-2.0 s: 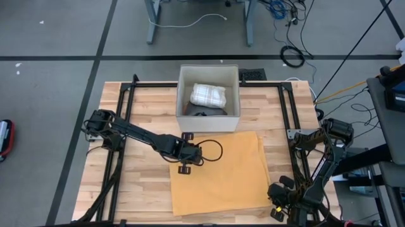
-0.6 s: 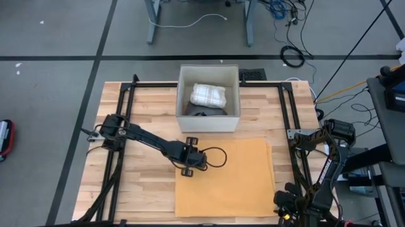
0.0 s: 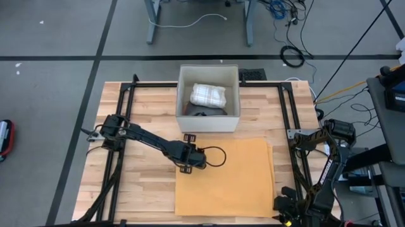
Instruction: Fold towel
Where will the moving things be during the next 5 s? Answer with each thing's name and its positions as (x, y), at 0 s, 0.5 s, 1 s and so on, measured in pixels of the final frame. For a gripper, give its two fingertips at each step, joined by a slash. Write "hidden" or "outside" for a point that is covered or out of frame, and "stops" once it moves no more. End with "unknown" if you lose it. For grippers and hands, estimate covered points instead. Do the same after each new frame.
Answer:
yellow towel: (225, 178) (225, 178) (225, 178) (225, 177) (216, 175) (208, 175) stops
robot's left gripper: (193, 149)/(192, 153) (206, 157)/(205, 163) (219, 165)/(218, 170) (222, 167)/(221, 173) (222, 167)/(221, 172) (222, 166)/(221, 171) (218, 157)/(218, 162) (205, 151)/(204, 156) (204, 155)/(203, 161) (217, 176)/(215, 181) (216, 177)/(214, 182)
robot's right gripper: (274, 217)/(274, 210) (280, 217)/(280, 209) (272, 217)/(272, 209) (272, 211)/(272, 210) (241, 184)/(241, 183) (218, 197)/(218, 197) (218, 198)/(218, 198) (218, 203)/(218, 202) (221, 210)/(219, 201) (232, 217)/(232, 207) (234, 212)/(234, 204)

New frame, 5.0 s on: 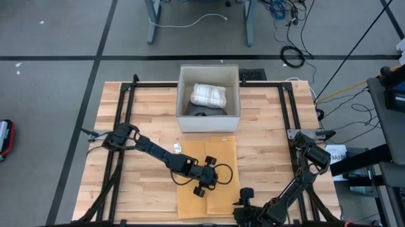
yellow towel: (208, 178) (208, 175) (207, 175) (206, 175) (206, 175) (208, 172) (208, 171) (211, 170) (214, 170) stops
robot's left gripper: (216, 177)/(214, 182) (213, 170)/(211, 175) (184, 194)/(181, 199) (182, 210)/(180, 215) (183, 212)/(181, 217) (186, 205)/(185, 208) (187, 201)/(187, 201) (199, 198)/(199, 198) (213, 212)/(213, 212) (218, 218)/(218, 218) (218, 217)/(218, 217)
robot's right gripper: (234, 212)/(234, 204) (220, 216)/(219, 207) (215, 204)/(215, 195) (217, 199)/(217, 191) (217, 196)/(217, 188) (218, 195)/(218, 189) (216, 197)/(216, 196) (214, 199)/(214, 199) (213, 198)/(213, 198) (213, 199)/(213, 199) (226, 205)/(226, 205)

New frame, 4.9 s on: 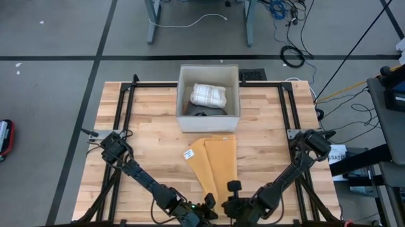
robot's left gripper: (218, 217)/(218, 217) (223, 215)/(223, 215) (227, 213)/(227, 213) (229, 213)/(229, 213) (231, 214)/(231, 214) (232, 212)/(232, 212) (232, 213)/(232, 213) (233, 209)/(231, 212) (237, 209)/(234, 215) (239, 203)/(238, 209) (231, 215)/(230, 221)
robot's right gripper: (222, 205)/(222, 205) (227, 207)/(227, 207) (223, 207)/(223, 207) (223, 206)/(223, 206) (226, 210)/(226, 210) (238, 212)/(238, 212) (238, 211)/(238, 211) (237, 212)/(237, 212) (237, 212)/(237, 212) (237, 212)/(237, 212) (236, 216)/(236, 213)

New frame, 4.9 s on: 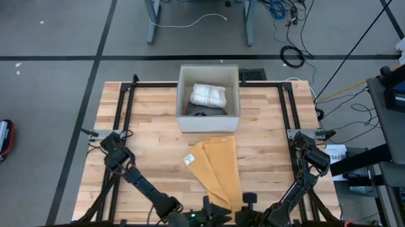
yellow towel: (217, 173) (217, 174) (217, 174) (217, 174) (218, 175) (219, 176) (221, 176) (223, 177) stops
robot's left gripper: (233, 211)/(233, 217) (218, 197)/(214, 204) (199, 174)/(196, 180) (188, 166)/(185, 173) (193, 162)/(190, 168) (196, 163)/(194, 166) (200, 158)/(200, 158) (213, 152)/(213, 152) (224, 154)/(224, 155) (230, 147)/(228, 154) (229, 144)/(228, 153)
robot's right gripper: (236, 214)/(236, 213) (233, 222)/(233, 215) (237, 206)/(238, 200) (235, 206)/(237, 199) (233, 202)/(234, 196) (229, 203)/(230, 197) (230, 210)/(231, 204) (237, 201)/(240, 195) (236, 200)/(238, 195) (235, 201)/(238, 196) (240, 202)/(242, 197)

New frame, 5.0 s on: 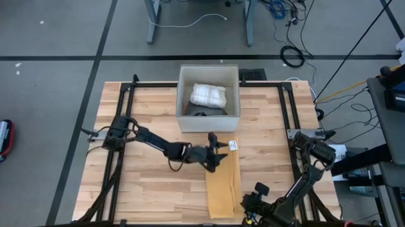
yellow towel: (223, 178) (223, 178) (223, 178) (223, 178) (223, 179) (221, 181) (216, 185) (214, 172) (215, 159) (217, 152) (218, 150)
robot's left gripper: (229, 144)/(228, 153) (216, 166)/(212, 173) (215, 165)/(211, 173) (216, 165)/(212, 173) (216, 167)/(212, 175) (216, 169)/(212, 177) (212, 184)/(207, 192) (210, 165)/(208, 173) (204, 157)/(204, 164) (201, 161)/(202, 168) (201, 163)/(201, 169)
robot's right gripper: (240, 202)/(242, 197) (242, 214)/(242, 208) (237, 222)/(236, 211) (229, 218)/(228, 210) (227, 211)/(227, 209) (223, 211)/(223, 211) (222, 210)/(222, 209) (218, 190)/(218, 190) (219, 164)/(219, 163) (218, 145)/(218, 145) (218, 135)/(218, 134)

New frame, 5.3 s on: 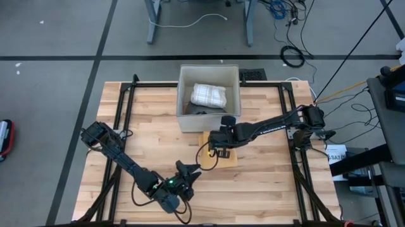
yellow towel: (218, 149) (219, 149) (218, 149) (218, 149) (218, 149) (216, 149) (213, 152) (211, 153) (210, 138) (212, 111) (213, 90)
robot's left gripper: (201, 164)/(201, 171) (204, 166)/(204, 174) (209, 156)/(208, 165) (213, 162)/(210, 171) (214, 159)/(211, 168) (212, 161)/(212, 163) (216, 169)/(215, 170) (212, 170)/(212, 171) (208, 140)/(207, 140) (206, 90)/(206, 91) (205, 73)/(205, 74)
robot's right gripper: (219, 138)/(220, 133) (222, 136)/(224, 127) (227, 152)/(229, 143) (228, 173)/(228, 164) (229, 171)/(227, 160) (227, 163)/(227, 154) (225, 164)/(225, 160) (221, 166)/(221, 165) (226, 140)/(226, 140) (234, 91)/(235, 90) (232, 76)/(232, 76)

